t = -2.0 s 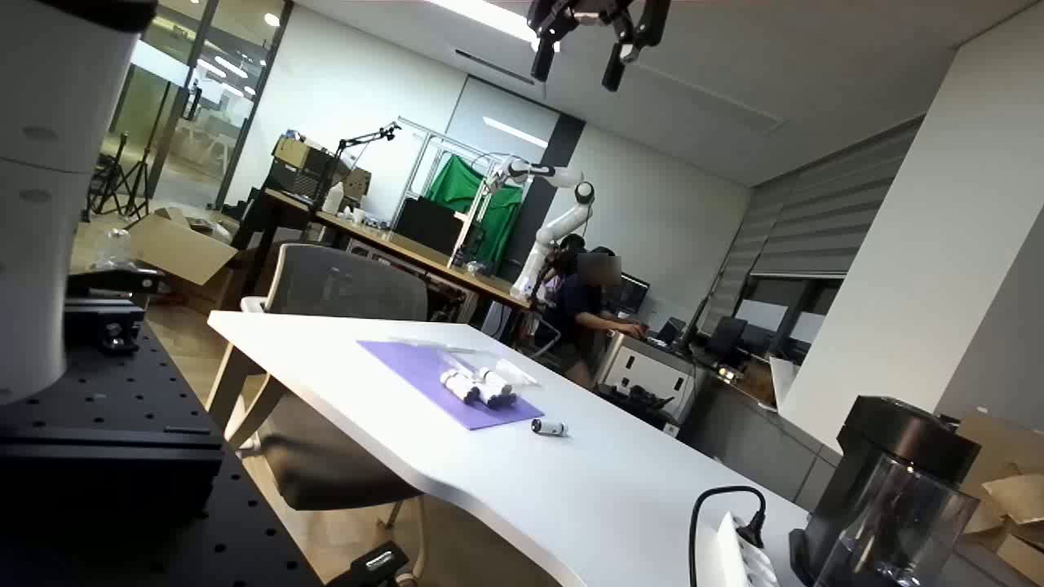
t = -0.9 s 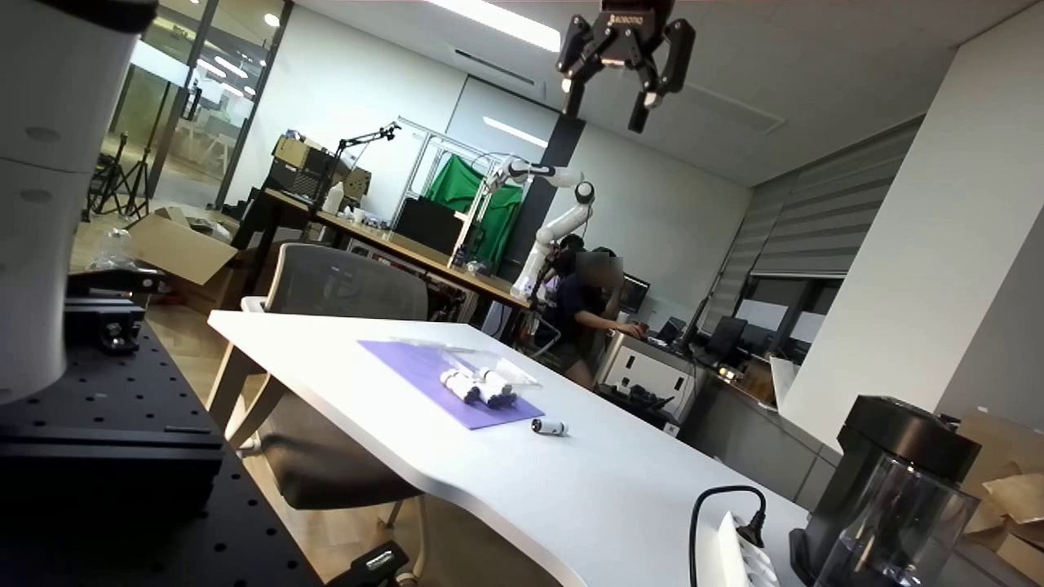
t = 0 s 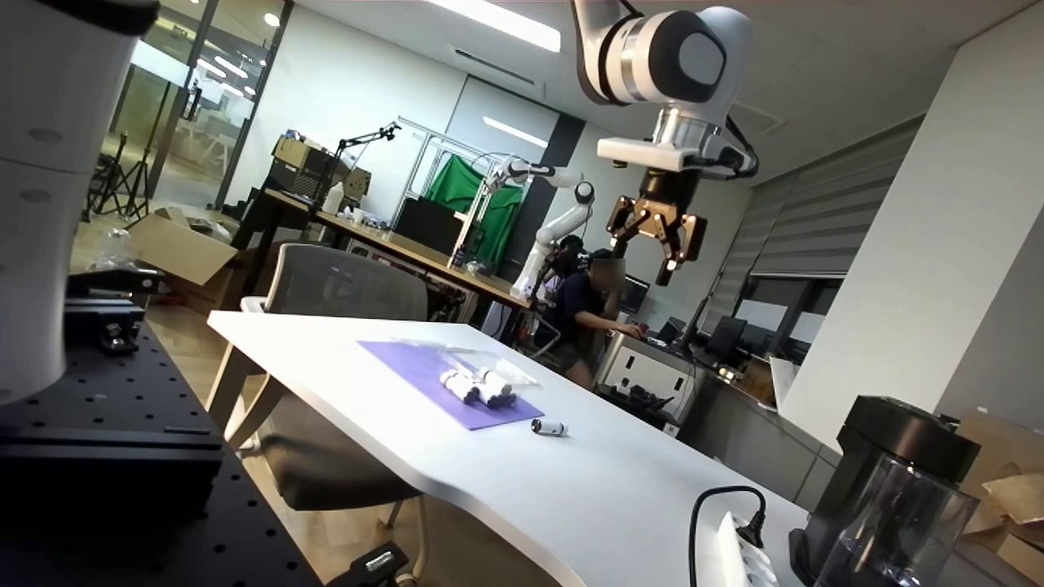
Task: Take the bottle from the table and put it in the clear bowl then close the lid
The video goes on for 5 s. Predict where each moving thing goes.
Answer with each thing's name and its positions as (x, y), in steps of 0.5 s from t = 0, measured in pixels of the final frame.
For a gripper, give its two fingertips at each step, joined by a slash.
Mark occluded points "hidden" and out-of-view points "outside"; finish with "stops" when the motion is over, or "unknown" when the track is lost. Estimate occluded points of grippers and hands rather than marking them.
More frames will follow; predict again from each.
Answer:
small white bottle with dark cap: (548, 427) (548, 427) (548, 427) (548, 427) (548, 427) (546, 424) (551, 402) (558, 354) (529, 346) (495, 369) (478, 377)
gripper: (662, 284)/(618, 265) (665, 280)/(621, 262) (658, 317)/(618, 293) (618, 381)/(587, 353) (579, 424)/(550, 398) (561, 433)/(547, 420) (562, 415)/(554, 408) (574, 351)/(565, 345) (540, 346)/(531, 339) (518, 353)/(505, 342) (528, 339)/(499, 315)

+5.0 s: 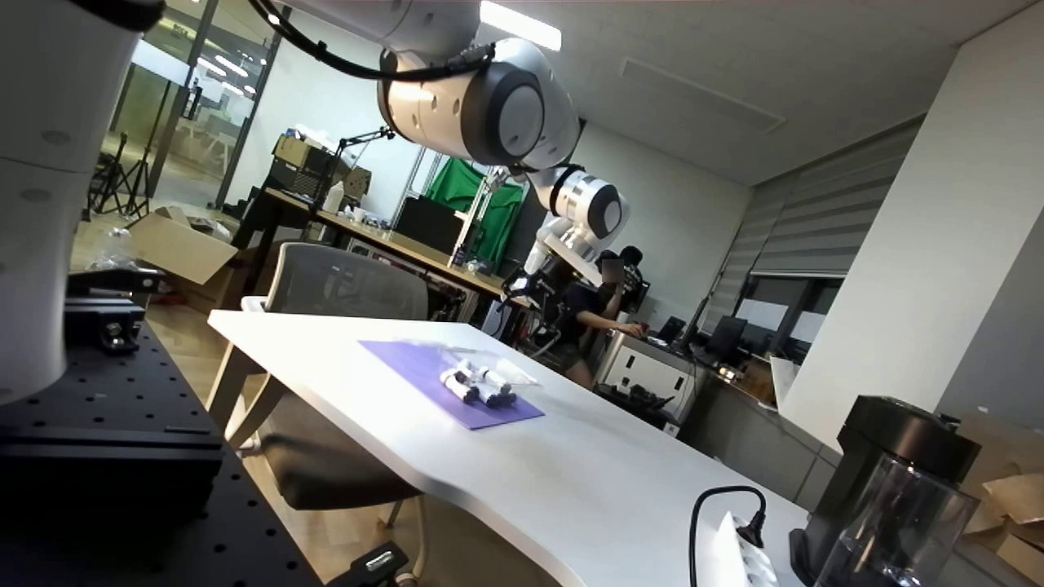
gripper: (528, 339)/(499, 315) (517, 315)/(486, 294) (517, 311)/(486, 291) (517, 311)/(486, 291) (514, 323)/(484, 306) (499, 330)/(470, 314) (475, 338)/(448, 320) (461, 340)/(434, 324) (460, 347)/(432, 332) (454, 351)/(427, 335) (461, 349)/(435, 329)

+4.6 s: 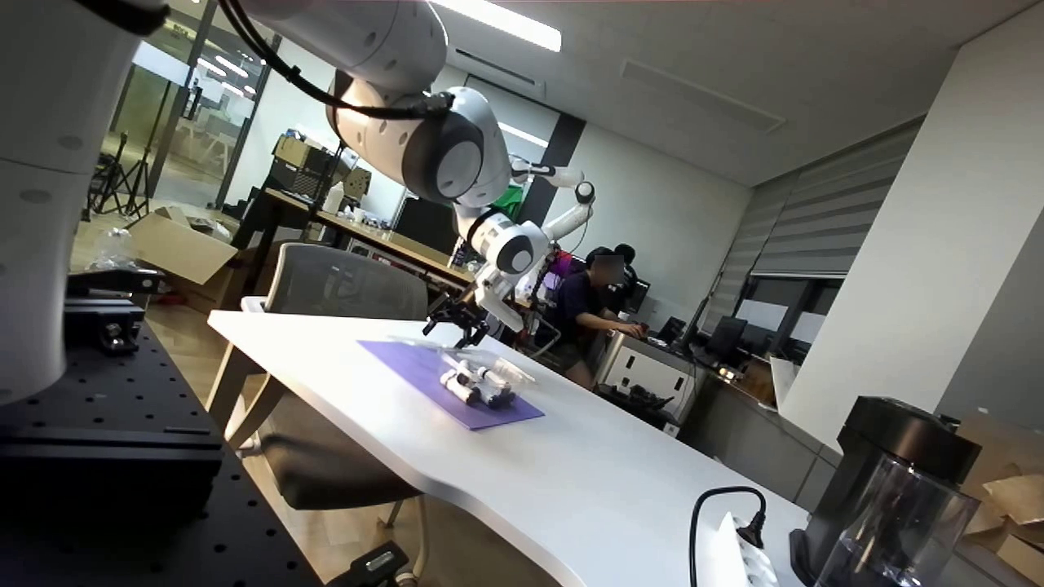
gripper: (454, 351)/(427, 335) (462, 347)/(437, 325) (456, 341)/(439, 309) (453, 338)/(438, 305) (446, 330)/(428, 300) (441, 330)/(419, 307) (436, 335)/(413, 317) (429, 338)/(406, 320) (426, 341)/(403, 324) (416, 341)/(393, 322) (408, 341)/(387, 319)

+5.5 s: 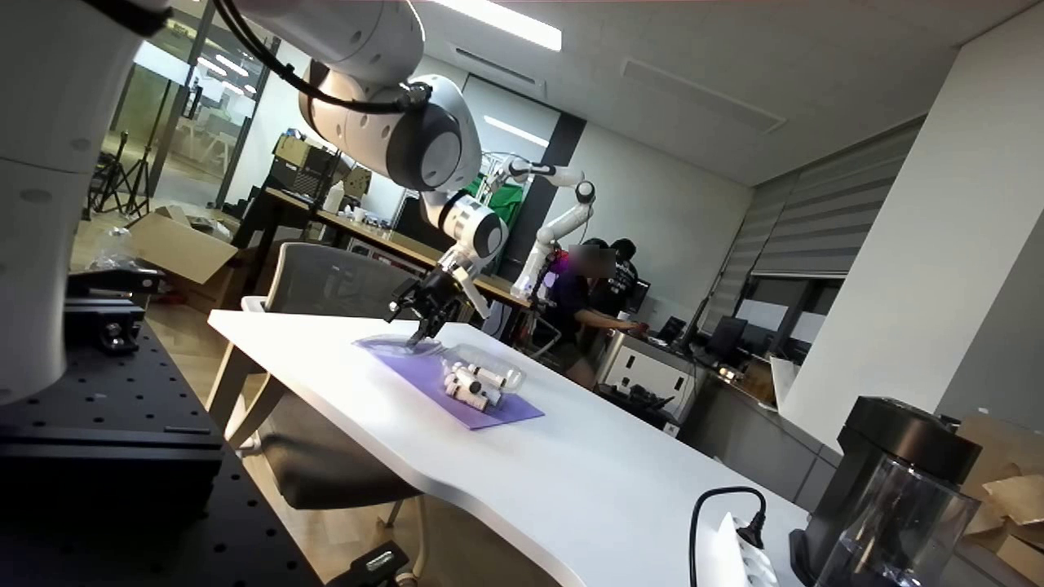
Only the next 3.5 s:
clear hinged plastic lid: (400, 346) (401, 347) (398, 340) (395, 332) (405, 323) (422, 319) (446, 323) (471, 329)
gripper: (409, 345)/(388, 323) (397, 343)/(378, 318) (385, 337)/(370, 305) (380, 320)/(376, 280) (382, 303)/(386, 261) (399, 301)/(400, 262) (421, 298)/(421, 261) (451, 302)/(447, 270)

